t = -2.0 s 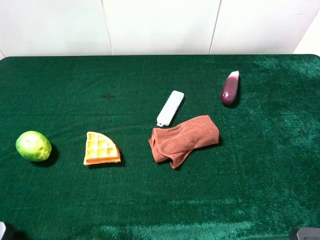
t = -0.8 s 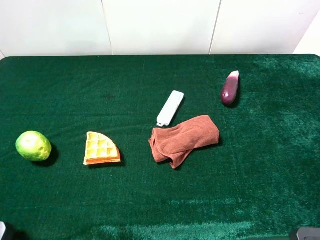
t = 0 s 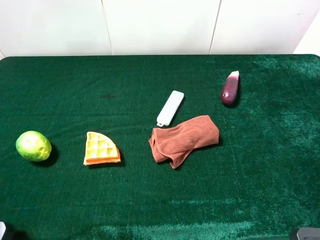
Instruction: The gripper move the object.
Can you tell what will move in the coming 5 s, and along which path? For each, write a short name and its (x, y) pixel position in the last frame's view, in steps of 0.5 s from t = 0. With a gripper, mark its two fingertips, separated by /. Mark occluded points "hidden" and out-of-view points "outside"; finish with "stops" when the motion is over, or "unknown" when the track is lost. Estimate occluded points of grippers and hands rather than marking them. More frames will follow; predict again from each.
green lime: (34, 146) (34, 146) (34, 146) (34, 146) (34, 146) (34, 146) (34, 146) (35, 146) (36, 147) (35, 147) (29, 137)
black robot gripper: outside outside outside outside outside outside (16, 154)/(58, 136) (20, 153)/(55, 137) (24, 153)/(51, 139) (23, 153)/(50, 139) (16, 143)/(46, 129)

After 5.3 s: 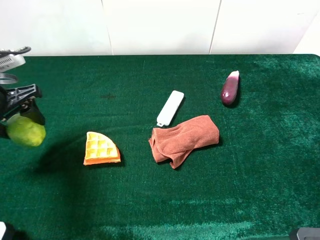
green lime: (26, 130) (10, 121) (2, 96) (36, 79) (74, 64) (118, 60) (143, 73) (150, 83) (151, 86) stops
black robot gripper: (12, 137)/(43, 123) (0, 127)/(31, 112) (0, 100)/(22, 88) (26, 81)/(54, 74) (59, 64)/(90, 63) (106, 59)/(131, 61) (133, 70)/(155, 75) (141, 79)/(161, 86) (143, 82)/(163, 89) (142, 80)/(165, 90) (139, 75)/(166, 87)

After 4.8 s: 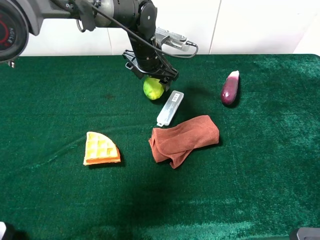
black robot gripper: (140, 79)/(166, 91) (138, 71)/(165, 83) (126, 52)/(157, 66) (113, 26)/(149, 40) (98, 0)/(137, 7) outside outside outside outside outside outside

